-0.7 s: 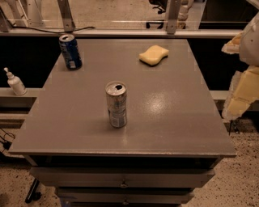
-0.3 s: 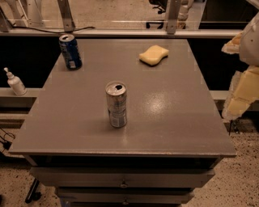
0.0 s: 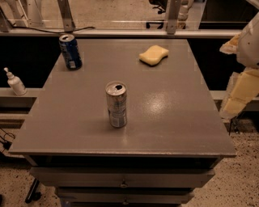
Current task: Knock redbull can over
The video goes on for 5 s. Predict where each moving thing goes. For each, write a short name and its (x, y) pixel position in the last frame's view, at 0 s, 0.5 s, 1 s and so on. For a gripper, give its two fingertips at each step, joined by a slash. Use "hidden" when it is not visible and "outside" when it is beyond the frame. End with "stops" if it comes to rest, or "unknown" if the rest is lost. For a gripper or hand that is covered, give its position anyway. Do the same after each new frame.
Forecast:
silver and blue Red Bull can: (117, 105) (117, 105) (117, 105) (117, 105) (117, 105) (117, 105) (117, 105) (117, 105) (116, 103) (115, 99) (111, 88)
robot gripper: (224, 116)/(221, 49) (206, 116)/(210, 55) (186, 120)/(195, 63) (167, 126)/(179, 71) (153, 131)/(165, 76) (138, 132)/(151, 78) (121, 131)/(137, 79) (108, 130)/(126, 79) (103, 124)/(123, 75) (102, 112)/(123, 65) (102, 93)/(123, 49)

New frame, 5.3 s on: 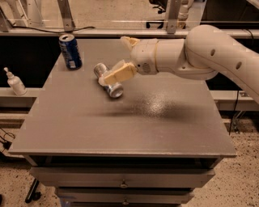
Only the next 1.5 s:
robot gripper: (101, 82)/(122, 39) (113, 87)/(132, 43) (125, 91)/(141, 48) (133, 95)/(148, 51)

